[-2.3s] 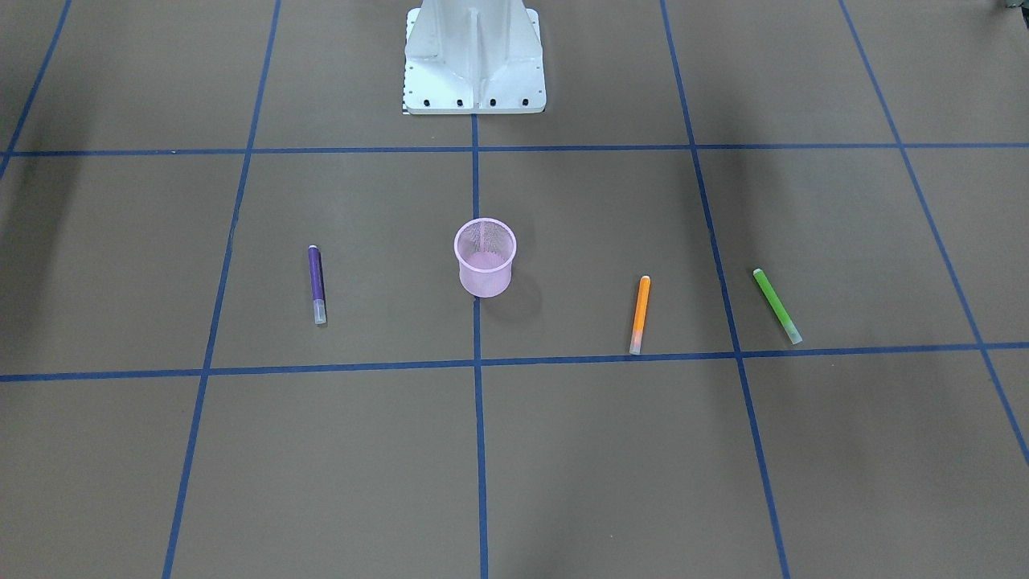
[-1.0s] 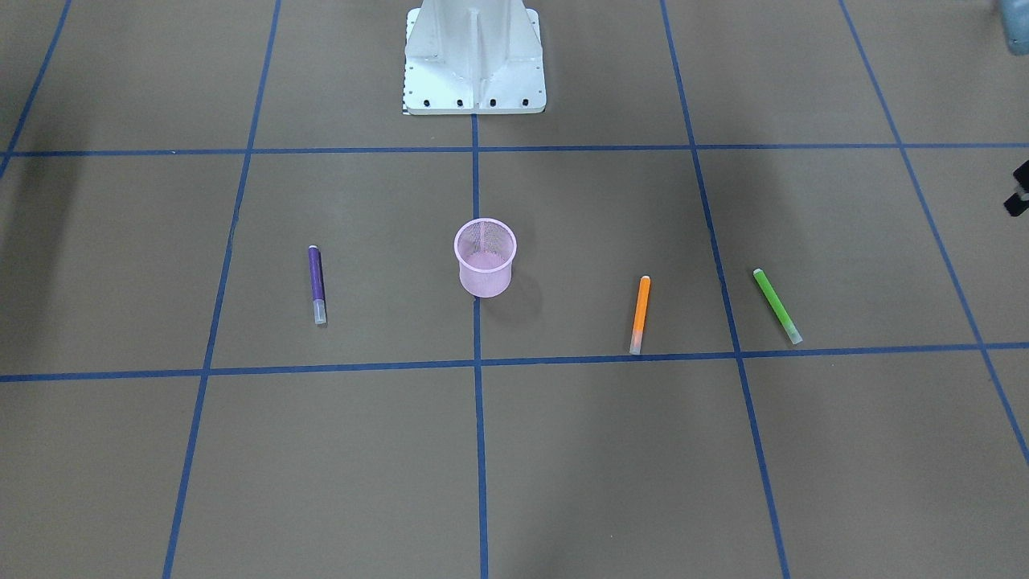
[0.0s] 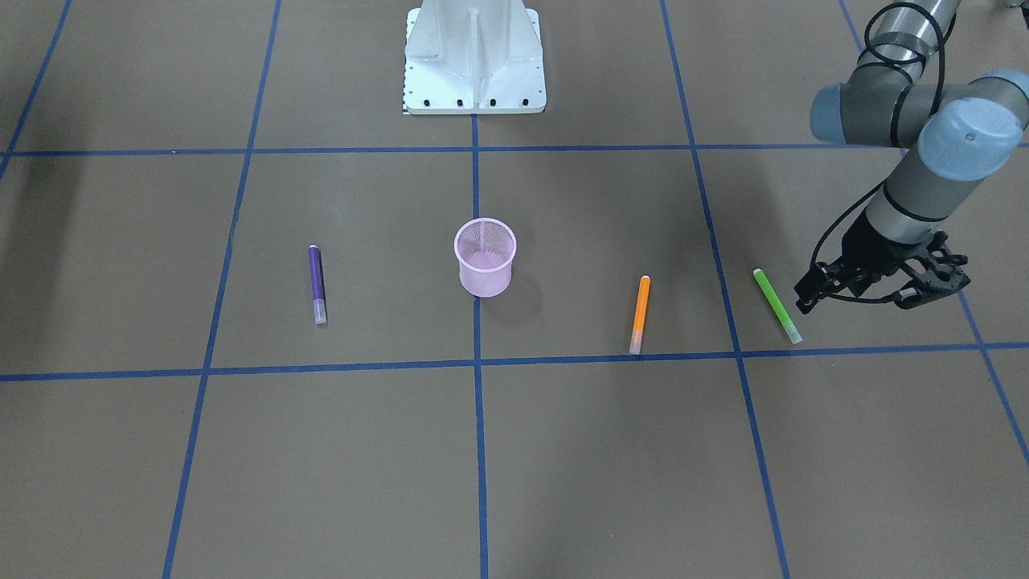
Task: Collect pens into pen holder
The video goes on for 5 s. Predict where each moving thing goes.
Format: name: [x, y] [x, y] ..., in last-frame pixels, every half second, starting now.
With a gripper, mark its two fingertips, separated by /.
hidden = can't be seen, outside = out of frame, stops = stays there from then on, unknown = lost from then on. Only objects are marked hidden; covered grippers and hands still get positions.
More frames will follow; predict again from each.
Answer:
robot's left gripper: [850, 294]/[802, 309] [825, 309]/[776, 323] [808, 322]/[765, 334] [804, 323]/[769, 333] [801, 324]/[773, 332] [798, 325]/[775, 331] stops

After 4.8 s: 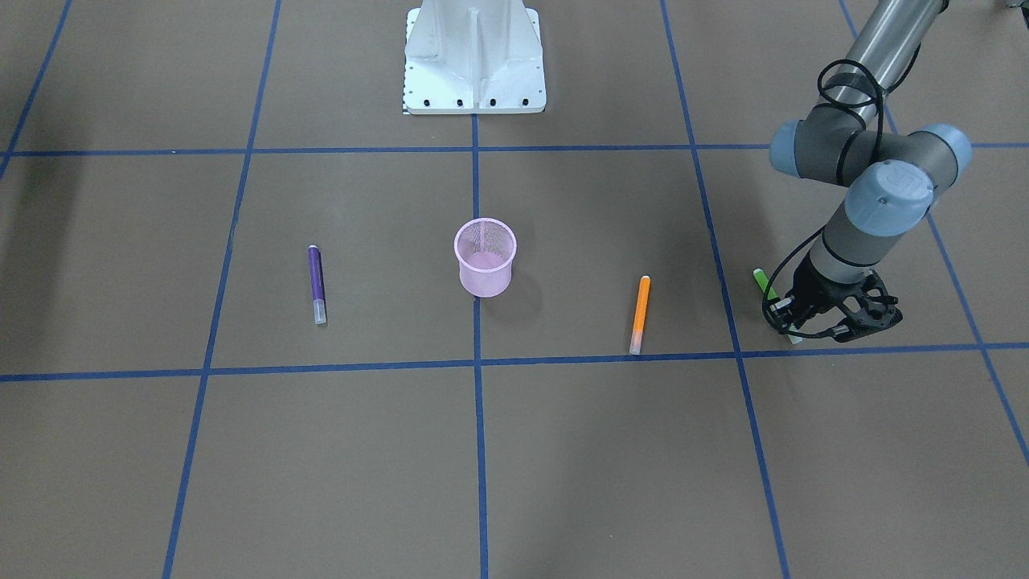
green pen: [777, 306] [774, 299] [771, 292] [728, 306] [676, 324] [635, 337] [618, 338] [607, 339] [605, 338] [601, 335] [590, 322]
robot's left gripper: [791, 325]/[778, 330] [787, 323]/[777, 326] [782, 315]/[772, 317] [776, 330]/[766, 333] [700, 343]/[689, 345] [655, 361]/[644, 363] [644, 360]/[633, 362] [627, 355]/[616, 357] stops

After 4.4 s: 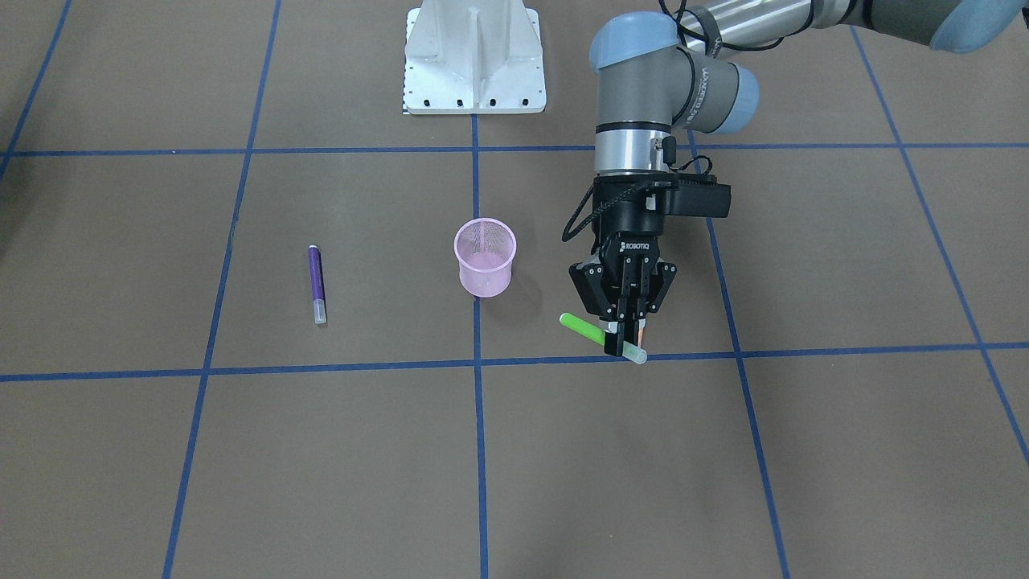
green pen: [603, 338] [592, 324] [582, 311] [564, 289] [524, 242] [495, 217] [489, 236] [485, 251] [484, 256] stops
robot's left gripper: [626, 355]/[615, 357] [625, 355]/[614, 356] [624, 344]/[612, 345] [580, 301]/[568, 300] [527, 240]/[514, 237] [505, 238]/[492, 235] [498, 268]/[486, 265] [487, 260]/[475, 256] [491, 260]/[468, 254] [501, 237]/[439, 215] [553, 256]/[489, 242]
robot's right gripper: outside outside outside outside outside outside outside outside outside outside [118, 271]/[104, 280]

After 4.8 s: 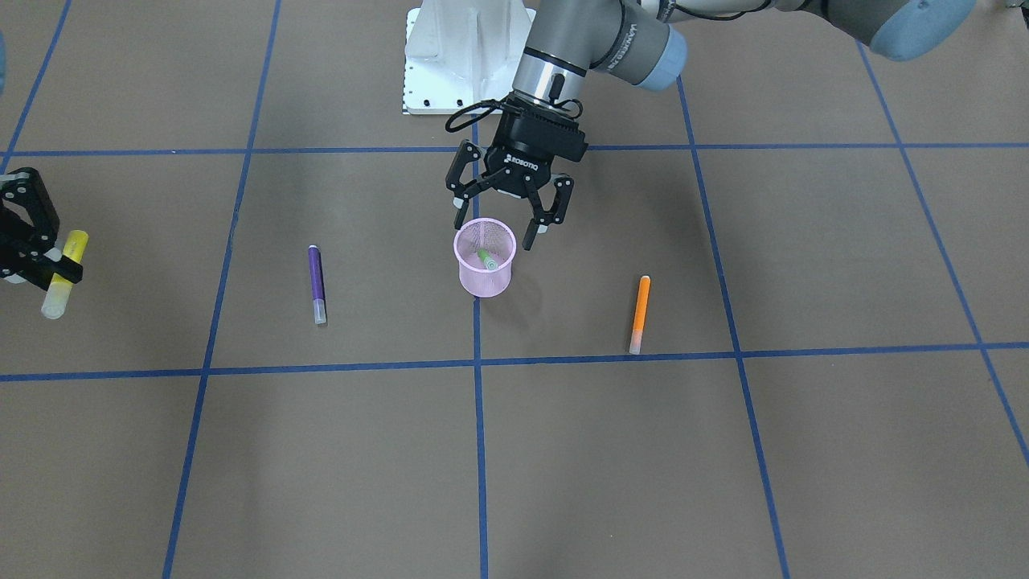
yellow pen: [64, 273] [189, 267] [313, 261] [437, 254] [451, 250] [462, 245] [468, 243] [468, 243] [468, 243] [468, 243] [475, 247]
robot's left gripper: [521, 248]/[458, 229] [603, 262]/[539, 255] [640, 298]/[579, 291] [665, 324]/[606, 314] [678, 336]/[621, 323] [673, 340]/[622, 329] [663, 337]/[623, 328] [657, 335]/[619, 326] [647, 334]/[622, 328] [637, 332]/[628, 330] [657, 340]/[646, 337]
robot's right gripper: [73, 279]/[58, 288] [234, 267]/[220, 276] [393, 251]/[381, 259] [451, 254]/[441, 263] [468, 252]/[459, 260] [480, 245]/[470, 253] stops

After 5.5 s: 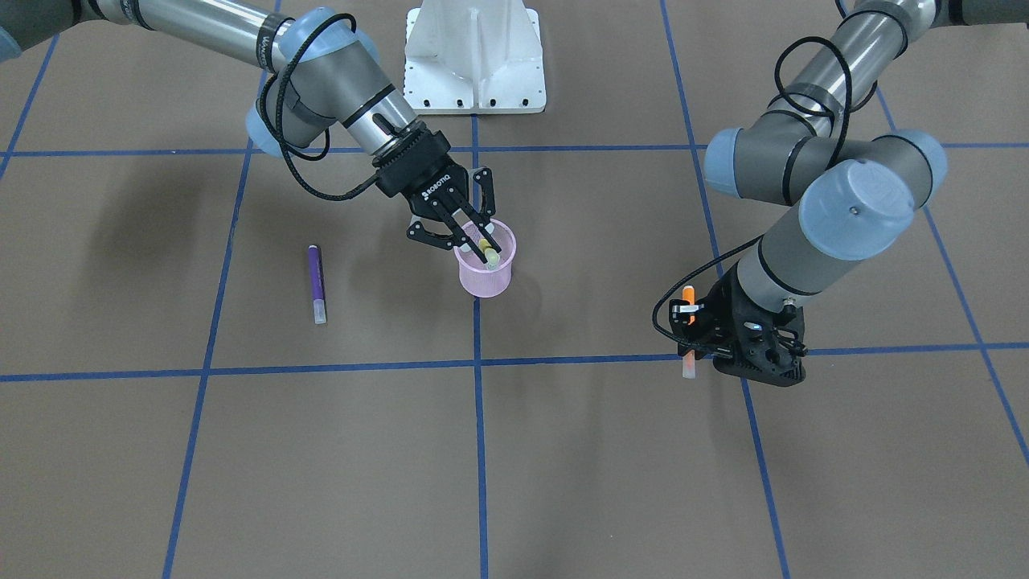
orange pen: [688, 331] [706, 331] [724, 330] [720, 317] [696, 294] [581, 257] [535, 254] [513, 263] stops
robot's left gripper: [692, 353]/[681, 350] [699, 356]/[687, 354] [714, 357]/[702, 354] [762, 338]/[747, 334] [728, 313]/[715, 308] [584, 266]/[573, 261] [525, 255]/[514, 249] [518, 274]/[507, 269] stops
robot's right gripper: [500, 252]/[491, 260] [499, 251]/[489, 259] [508, 226]/[471, 254] [463, 218]/[401, 245] [365, 246]/[300, 253] [318, 269]/[255, 263] [336, 286]/[276, 286] [345, 287]/[286, 289] [340, 292]/[284, 294] [339, 291]/[291, 293] [331, 293]/[298, 295]

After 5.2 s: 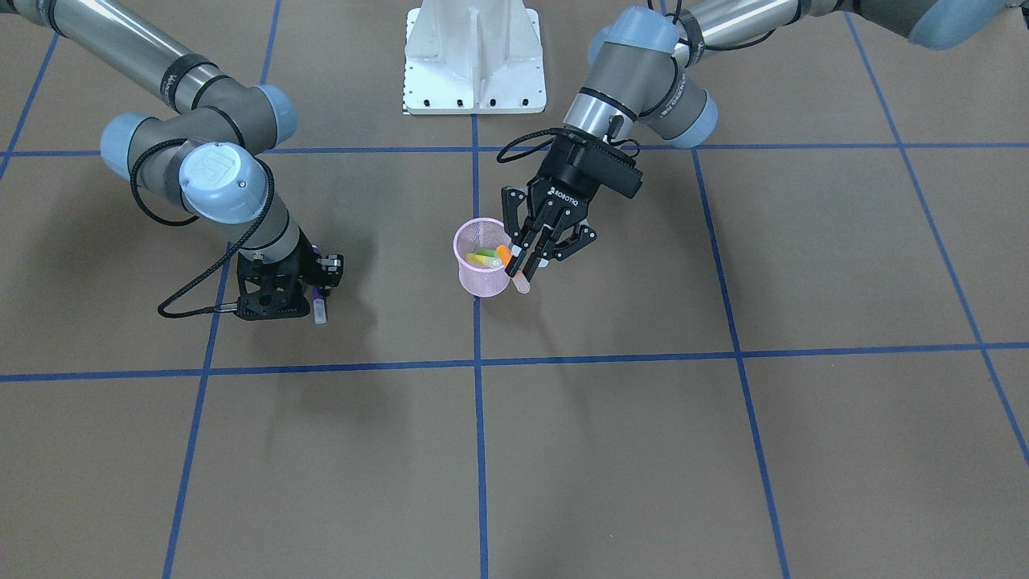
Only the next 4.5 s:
orange pen: [513, 269] [513, 269] [513, 269] [507, 270] [497, 272] [486, 274] [481, 275] [482, 274] [482, 273] [474, 259]
purple pen: [317, 285] [310, 286] [302, 287] [298, 288] stops
robot's left gripper: [520, 282]/[510, 277] [521, 283]/[510, 278] [520, 283]/[510, 278] [513, 278]/[503, 273] [500, 272]/[490, 267] [488, 282]/[478, 277] [487, 292]/[477, 287] [488, 289]/[478, 284] [489, 286]/[479, 281] [497, 277]/[454, 253]
robot's right gripper: [329, 293]/[300, 295] [320, 295]/[308, 296] [312, 297]/[301, 298] [306, 298]/[295, 299] stops

